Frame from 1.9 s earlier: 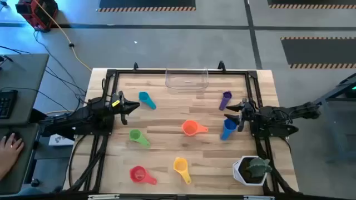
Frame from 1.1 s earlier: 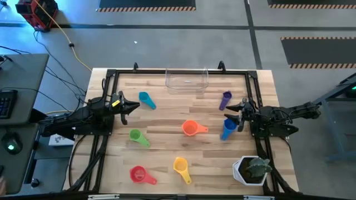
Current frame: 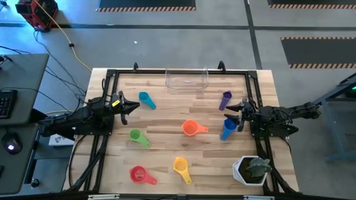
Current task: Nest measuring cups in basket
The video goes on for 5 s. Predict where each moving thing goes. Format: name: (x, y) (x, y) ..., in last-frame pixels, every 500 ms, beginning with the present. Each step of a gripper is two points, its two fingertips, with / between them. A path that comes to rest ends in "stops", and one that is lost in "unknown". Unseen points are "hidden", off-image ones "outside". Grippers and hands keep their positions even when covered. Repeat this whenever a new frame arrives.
robot's left gripper: (140, 104)/(140, 105) (140, 104)/(140, 105) (140, 104)/(140, 105) (140, 104)/(140, 105) (140, 104)/(140, 105) (140, 104)/(140, 105) (139, 100)/(139, 101) (138, 97)/(138, 98) (132, 90)/(132, 92) (132, 91)/(132, 93) (143, 113)/(143, 116)

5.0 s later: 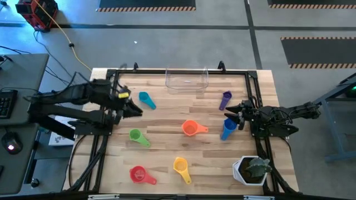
red measuring cup: (142, 175) (142, 175) (142, 175) (142, 175) (142, 175) (142, 175) (142, 175) (142, 175) (143, 176) (145, 173) (151, 164)
robot's left gripper: (143, 113)/(143, 116) (142, 142)/(142, 145) (137, 155)/(136, 158) (137, 159)/(136, 163) (138, 161)/(137, 164) (139, 163)/(138, 166) (139, 164)/(138, 167) (139, 164)/(138, 168) (139, 165)/(139, 169) (140, 166)/(140, 166) (148, 156)/(148, 156)

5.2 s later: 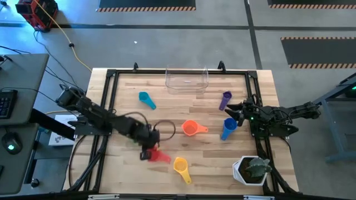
red measuring cup: (157, 155) (177, 127) (189, 111) (191, 115) (193, 120) (194, 124) (193, 126) stops
robot's left gripper: (153, 147)/(153, 147) (171, 121)/(171, 121) (183, 105)/(183, 105) (187, 107)/(187, 107) (189, 113)/(189, 113) (189, 118)/(189, 118) (188, 119)/(189, 120) (188, 119)/(188, 121) (188, 119)/(188, 121) (188, 118)/(189, 120) (185, 113)/(185, 116)

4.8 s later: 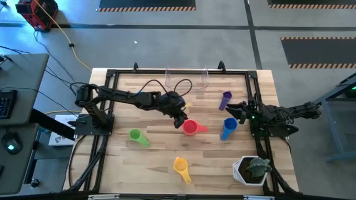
blue measuring cup: (229, 128) (229, 128) (229, 128) (229, 128) (229, 128) (229, 128) (229, 128) (223, 123) (217, 116) (210, 109) (199, 113)
robot's left gripper: (186, 117)/(187, 119) (182, 108)/(183, 110) (177, 105)/(178, 107) (176, 105)/(177, 108) (176, 105)/(177, 108) (173, 106)/(174, 108) (170, 107)/(170, 109) (170, 107)/(170, 109) (167, 108)/(168, 111) stops
robot's right gripper: (226, 108)/(226, 105) (229, 104)/(229, 100) (227, 100)/(230, 96) (228, 115)/(235, 114) (223, 123)/(231, 123) (222, 124)/(230, 124) (221, 123)/(228, 123) (224, 124)/(225, 124) (219, 117)/(219, 117) (204, 107)/(204, 107) (191, 118)/(191, 118)

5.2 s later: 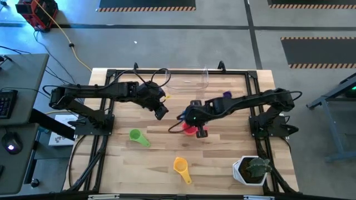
blue measuring cup: (194, 116) hidden hidden hidden (194, 126) stops
robot's left gripper: (166, 109)/(168, 111) (166, 109)/(168, 111) (166, 109)/(168, 111) (166, 109)/(168, 111) (166, 110)/(168, 112) (158, 122)/(160, 124) (149, 136)/(150, 139) (143, 146)/(145, 149) stops
robot's right gripper: (191, 123)/(191, 123) (192, 130)/(192, 130) (192, 130)/(192, 130) (192, 131)/(191, 128) (192, 133)/(191, 130) (188, 144)/(189, 141) (187, 152)/(189, 150) (184, 157)/(187, 153) (183, 161)/(186, 157) (185, 165)/(187, 162) (186, 163)/(186, 163)

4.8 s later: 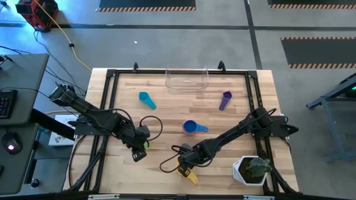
yellow measuring cup: (186, 170) (187, 165) (191, 144) (193, 132) (194, 127) stops
robot's left gripper: (142, 148)/(143, 151) (142, 149)/(143, 151) (142, 148)/(143, 151) (143, 148)/(144, 150) (146, 142)/(148, 144) (148, 138)/(150, 140) (148, 138)/(150, 140) (148, 136)/(150, 138) (137, 132)/(139, 133) (132, 130)/(134, 132) (131, 129)/(133, 131)
robot's right gripper: (186, 164)/(186, 163) (186, 156)/(186, 156) (189, 137)/(189, 137) (189, 124)/(189, 124) (190, 121)/(190, 121) (191, 120)/(191, 120) (191, 121)/(191, 119) (190, 120)/(190, 118) (185, 116)/(185, 113) stops

